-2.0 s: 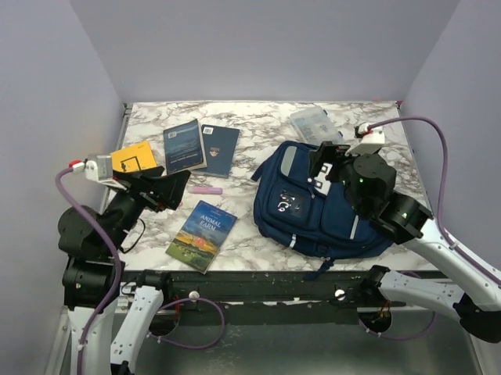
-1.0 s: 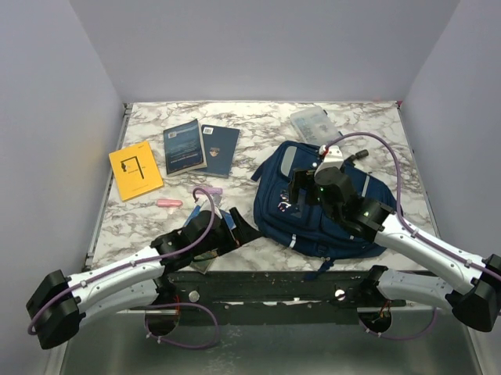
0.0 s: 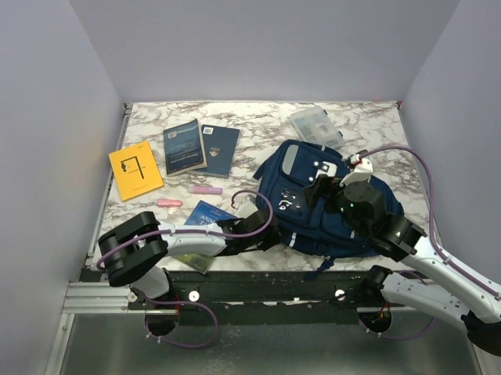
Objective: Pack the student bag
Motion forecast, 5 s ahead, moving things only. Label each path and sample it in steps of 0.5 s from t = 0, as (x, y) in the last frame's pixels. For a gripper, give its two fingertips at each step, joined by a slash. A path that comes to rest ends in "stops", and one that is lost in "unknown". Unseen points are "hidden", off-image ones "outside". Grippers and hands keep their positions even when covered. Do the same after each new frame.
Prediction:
navy blue backpack: (326, 200) (315, 196) (315, 188) (312, 185) (312, 184) (312, 183) (313, 183) (313, 182) (313, 182) (313, 181) (312, 177)
robot's left gripper: (279, 239)/(286, 234) (264, 218)/(264, 218) (262, 197)/(262, 197) (251, 202)/(268, 197) (262, 225)/(278, 214) (267, 223)/(276, 215) (275, 215)/(275, 215) (277, 212)/(277, 212) (276, 212)/(276, 211) (277, 211)/(277, 211) (276, 206)/(276, 206)
robot's right gripper: (305, 188)/(332, 188) (308, 186)/(335, 186) (292, 209)/(317, 207) (277, 230)/(296, 230) (281, 236)/(294, 239) (285, 240)/(294, 242) (284, 237)/(293, 238) (284, 232)/(290, 233) (285, 232)/(290, 232) (285, 230)/(290, 229) (290, 228)/(290, 228)

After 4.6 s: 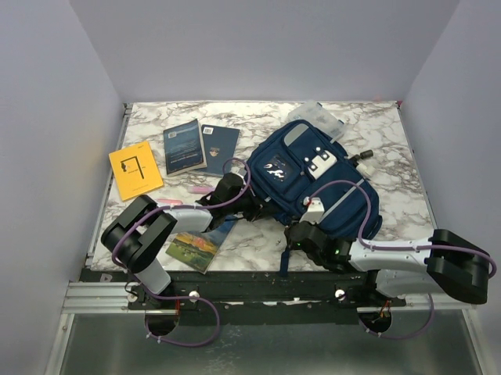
navy blue backpack: (313, 181) (312, 176) (310, 171) (305, 171) (296, 173) (295, 173) (293, 174) (291, 175) (288, 176) (289, 173) (289, 170)
robot's left gripper: (277, 210)/(277, 210) (276, 204)/(276, 204) (265, 182)/(265, 182) (255, 172)/(272, 170) (248, 213)/(266, 202) (275, 207)/(276, 206) (255, 197)/(255, 197) (245, 203)/(262, 203) (257, 223)/(270, 213) (274, 221)/(278, 218) (265, 205)/(265, 205)
robot's right gripper: (286, 229)/(290, 229) (289, 229)/(289, 229) (296, 231)/(296, 231) (297, 232)/(297, 232) (285, 231)/(285, 231) (283, 230)/(283, 230) (299, 235)/(299, 235) (294, 233)/(294, 233) (285, 231)/(285, 231) (284, 233)/(284, 233) (287, 230)/(287, 230)

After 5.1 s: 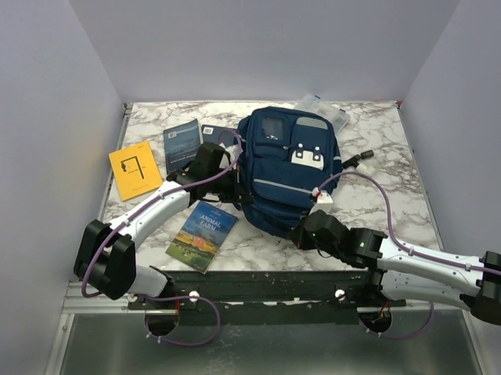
robot's left gripper: (252, 200)/(252, 200) (248, 204)/(248, 204) (243, 222)/(263, 218) (260, 240)/(272, 221) (271, 224)/(271, 223) (255, 193)/(255, 193) (250, 195)/(251, 195) (252, 198)/(252, 198) (253, 198)/(253, 198) (252, 198)/(252, 198) (248, 199)/(248, 199)
robot's right gripper: (291, 234)/(291, 234) (300, 232)/(300, 232) (295, 232)/(295, 232) (293, 235)/(293, 235) (295, 238)/(295, 238) (297, 232)/(297, 232) (291, 230)/(296, 229) (286, 213)/(293, 210) (279, 220)/(284, 216) (280, 219)/(280, 219) (284, 219)/(284, 219)

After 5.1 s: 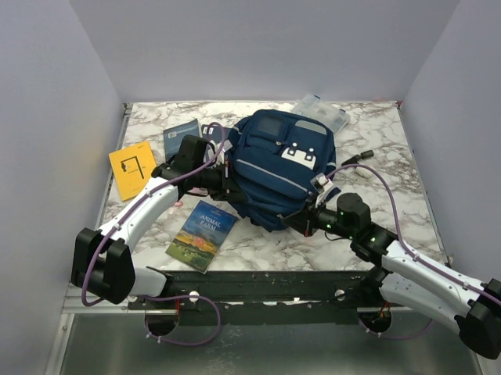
navy blue backpack: (281, 168) (275, 164) (271, 161) (287, 169) (304, 177) (301, 176) stops
robot's left gripper: (247, 198)/(247, 198) (242, 190)/(242, 190) (242, 190)/(242, 190) (263, 213)/(263, 213) (268, 217)/(273, 217) (243, 208)/(264, 211) (185, 213)/(208, 201) (178, 192)/(186, 170) (178, 185)/(176, 161) (179, 174)/(173, 155) (177, 166)/(176, 163)
robot's right gripper: (285, 218)/(285, 218) (305, 204)/(305, 204) (321, 190)/(321, 190) (315, 181)/(330, 182) (292, 202)/(306, 199) (276, 222)/(291, 215) (237, 199)/(254, 196) (238, 189)/(255, 187) (262, 183)/(281, 182) (267, 183)/(286, 181) (271, 178)/(291, 177)

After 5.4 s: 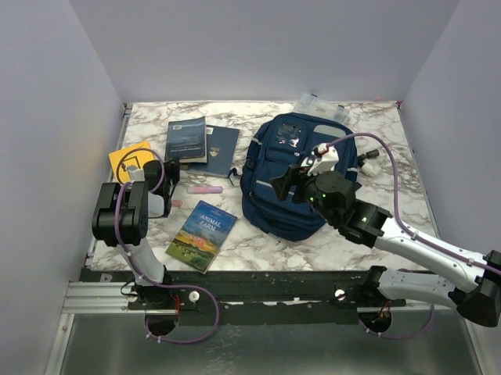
Nineteen Eighty-Four book: (186, 141) (205, 158) (206, 178) (210, 187) (210, 186) (225, 173) (249, 191) (234, 185) (226, 171) (221, 170) (215, 171)
robot's left gripper: (178, 159)/(178, 158) (188, 164)/(188, 164) (189, 184)/(189, 183) (191, 193)/(191, 192) (190, 191)/(190, 186) (183, 169)/(197, 164) (193, 196)/(208, 195) (191, 196)/(203, 189) (203, 179)/(202, 176) (207, 185)/(204, 186) (210, 183)/(210, 183)
robot's right gripper: (272, 179)/(293, 177) (267, 187)/(288, 180) (214, 204)/(231, 184) (205, 212)/(220, 192) (212, 197)/(213, 196) (249, 166)/(251, 165) (271, 192)/(271, 192) (263, 175)/(263, 175) (263, 160)/(262, 160) (259, 159)/(258, 160) (261, 170)/(266, 173)

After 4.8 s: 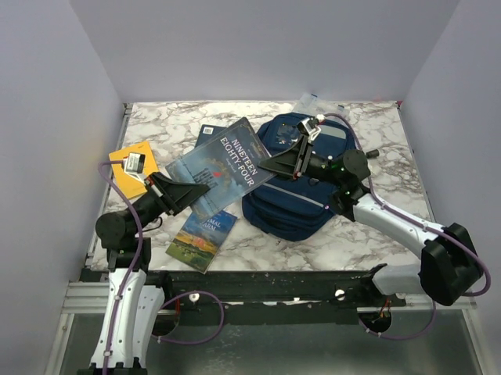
Nineteen Eighty-Four book: (222, 168) (202, 177) (197, 186) (203, 195) (209, 198) (232, 206) (253, 202) (271, 192) (288, 181) hidden (293, 184)
robot's left gripper: (208, 182)/(208, 183) (193, 184)/(195, 183) (192, 197)/(194, 196) (197, 204)/(199, 202) (201, 205)/(203, 203) (218, 208)/(219, 205) (247, 201)/(249, 198) (261, 180)/(263, 178) (286, 174)/(288, 172) (289, 174)/(294, 163) (287, 192)/(294, 171)
robot's right gripper: (259, 164)/(257, 166) (280, 191)/(299, 188) (288, 224)/(298, 216) (292, 220)/(296, 216) (296, 199)/(296, 199) (298, 182)/(298, 182) (294, 177)/(294, 177) (295, 175)/(295, 175) (292, 174)/(292, 174) (296, 174)/(296, 174) (300, 175)/(300, 175)

